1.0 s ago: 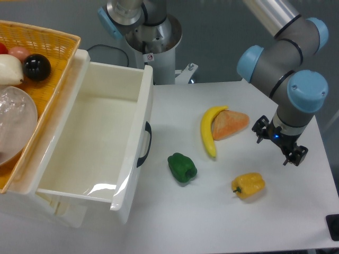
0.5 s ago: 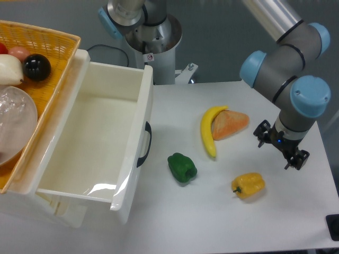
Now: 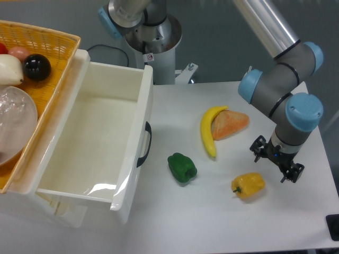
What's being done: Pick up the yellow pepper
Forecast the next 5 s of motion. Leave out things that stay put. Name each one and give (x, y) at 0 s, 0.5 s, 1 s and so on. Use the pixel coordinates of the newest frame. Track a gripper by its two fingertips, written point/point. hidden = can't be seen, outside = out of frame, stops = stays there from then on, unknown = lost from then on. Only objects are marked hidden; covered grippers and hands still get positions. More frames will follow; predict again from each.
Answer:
gripper: (282, 180)/(258, 161) (283, 181)/(259, 163) (276, 185)/(253, 166) (271, 185)/(249, 166) (259, 190)/(238, 169) (256, 192)/(237, 171) (257, 193)/(237, 172) (254, 194)/(235, 172) (253, 195)/(235, 173) (257, 198)/(237, 176) (256, 196)/(239, 177)

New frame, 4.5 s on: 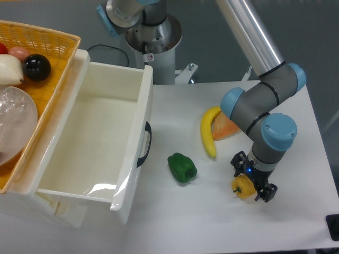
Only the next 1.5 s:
yellow bell pepper: (248, 185) (249, 180) (251, 175) (252, 169)
gripper: (257, 198)/(237, 176) (256, 196)/(239, 177) (251, 190)/(242, 181) (254, 174)/(244, 167)

